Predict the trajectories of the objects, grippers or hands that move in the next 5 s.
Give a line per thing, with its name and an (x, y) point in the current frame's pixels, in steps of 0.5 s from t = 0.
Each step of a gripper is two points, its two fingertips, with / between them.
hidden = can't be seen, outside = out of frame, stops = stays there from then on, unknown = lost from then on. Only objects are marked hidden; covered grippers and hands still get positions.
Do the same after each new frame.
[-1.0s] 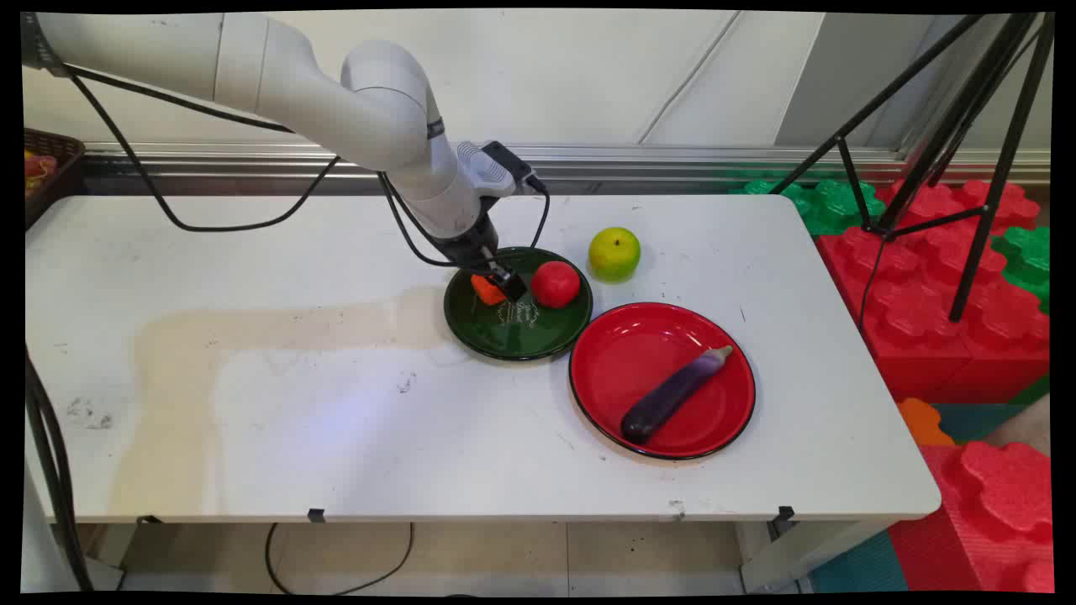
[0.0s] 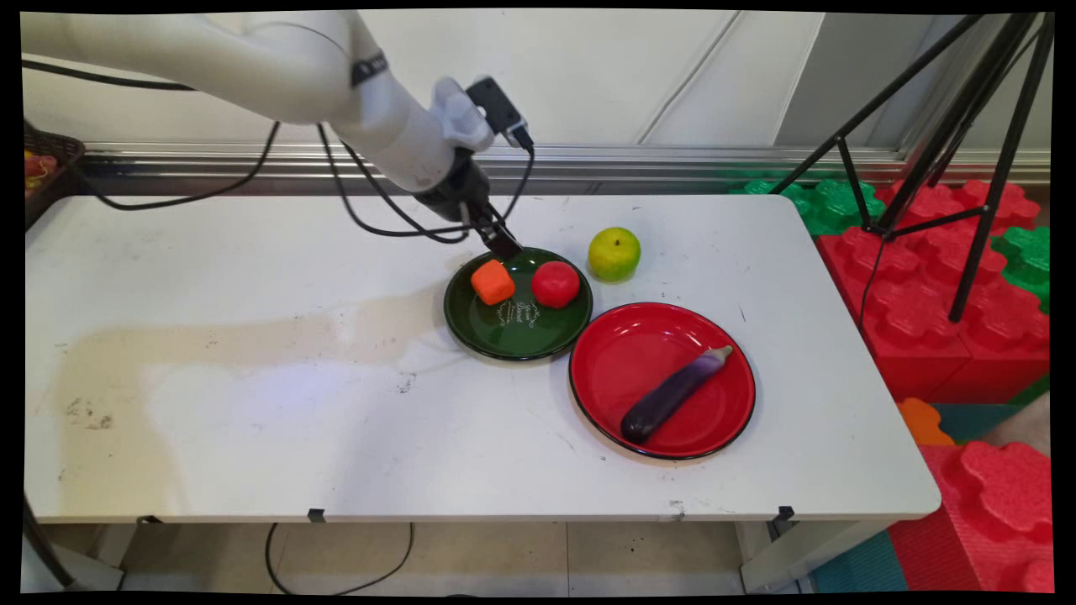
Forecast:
purple eggplant: (674, 395) (674, 395) (674, 395) (674, 395) (674, 395) (674, 395) (674, 395) (674, 393) (663, 365) (653, 337) (634, 305)
robot gripper: (513, 255)/(503, 245) (513, 257)/(504, 247) (509, 304)/(528, 291) (566, 336)/(564, 297) (638, 360)/(612, 317) (664, 379)/(634, 336) (683, 397)/(651, 355) (700, 411)/(667, 372) (688, 380)/(660, 347) (676, 348)/(652, 323) (655, 313)/(635, 295)

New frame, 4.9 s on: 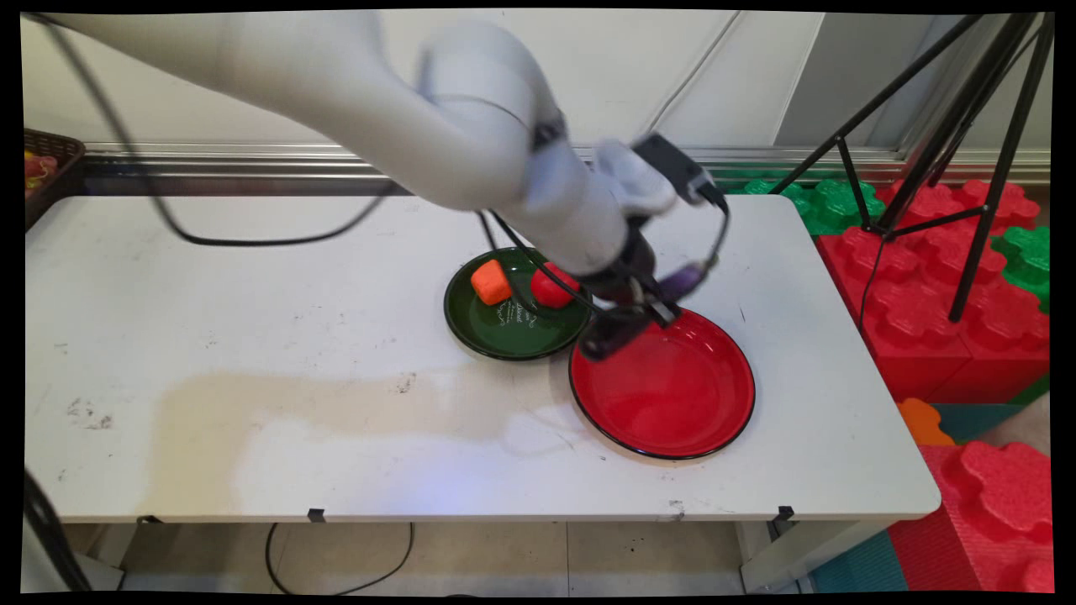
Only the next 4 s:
purple eggplant: (644, 313) (567, 258) (471, 244) (422, 272) (380, 299) (378, 320) (379, 339) (386, 348) (388, 358)
robot gripper: (666, 321)/(646, 302) (584, 263)/(567, 246) (486, 247)/(471, 232) (439, 271)/(424, 255) (398, 295)/(383, 278) (397, 314)/(382, 298) (400, 330)/(384, 315) (409, 337)/(387, 317) (419, 343)/(382, 311)

